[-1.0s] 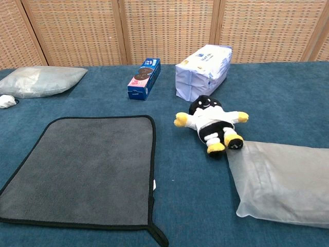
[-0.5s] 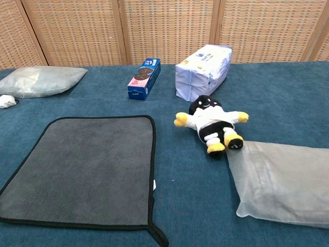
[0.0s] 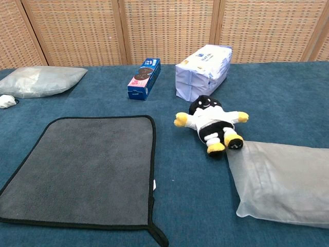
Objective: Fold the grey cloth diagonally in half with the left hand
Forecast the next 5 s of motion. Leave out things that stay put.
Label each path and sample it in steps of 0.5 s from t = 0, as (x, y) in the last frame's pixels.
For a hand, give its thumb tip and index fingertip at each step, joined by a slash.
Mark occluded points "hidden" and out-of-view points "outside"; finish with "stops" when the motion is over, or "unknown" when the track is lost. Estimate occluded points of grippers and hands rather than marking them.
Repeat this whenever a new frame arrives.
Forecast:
silver and black robot hand: outside outside outside outside (0, 182)/(0, 166) (0, 195)/(10, 178) (0, 204)/(19, 185) (0, 208)/(22, 189) (0, 207)/(11, 197) (0, 207)/(8, 201) (0, 202)/(9, 198)

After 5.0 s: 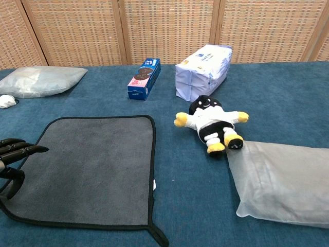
grey cloth with green underside: (88, 172) (92, 170) (99, 167) (105, 165) (110, 161) (114, 158) (117, 157) stops
silver and black robot hand: (0, 202)/(9, 198) (23, 177)/(28, 171) (53, 151)/(57, 143) (80, 135)/(84, 127) (101, 123)/(105, 116) (120, 116)/(124, 110) (131, 116)/(135, 109) (132, 116)/(142, 107) (125, 112)/(146, 88) (103, 108)/(125, 64) (20, 133)/(40, 83)

